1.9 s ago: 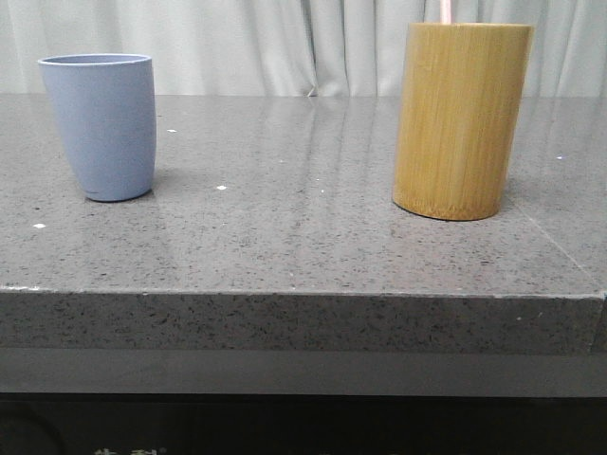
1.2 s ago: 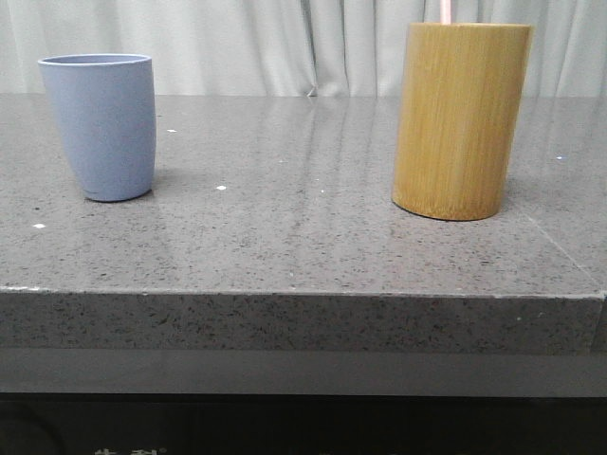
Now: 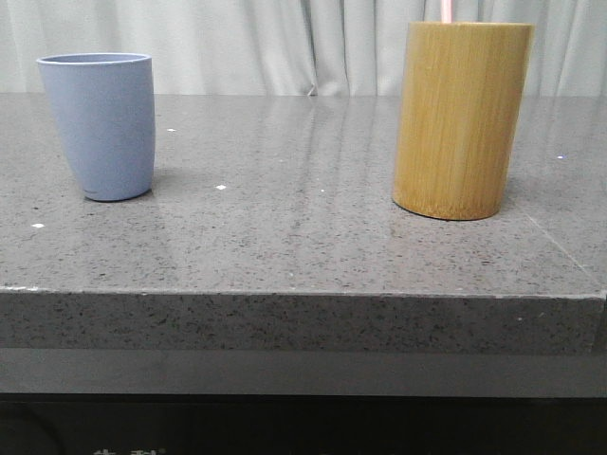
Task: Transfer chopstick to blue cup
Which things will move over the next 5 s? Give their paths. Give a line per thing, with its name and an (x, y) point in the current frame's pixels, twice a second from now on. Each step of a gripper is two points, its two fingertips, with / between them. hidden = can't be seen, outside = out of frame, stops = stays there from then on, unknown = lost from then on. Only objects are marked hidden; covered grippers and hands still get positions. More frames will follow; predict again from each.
blue cup: (102, 126) (102, 126) (102, 126) (102, 126) (102, 126) (102, 126) (102, 126) (117, 109) (183, 65) (261, 122) (277, 132)
black gripper: outside outside outside outside outside outside (114, 99)/(186, 104) (159, 96)/(175, 98) (222, 48)/(238, 48) (299, 104)/(316, 105) (293, 52)/(349, 56)

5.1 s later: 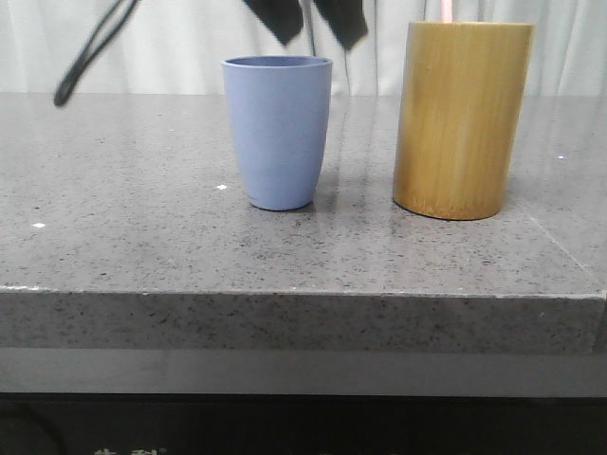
pink chopstick: (448, 59) (448, 59) (448, 59) (448, 59) (448, 59) (448, 59) (450, 50) (460, 11) hidden (272, 34) (252, 55)

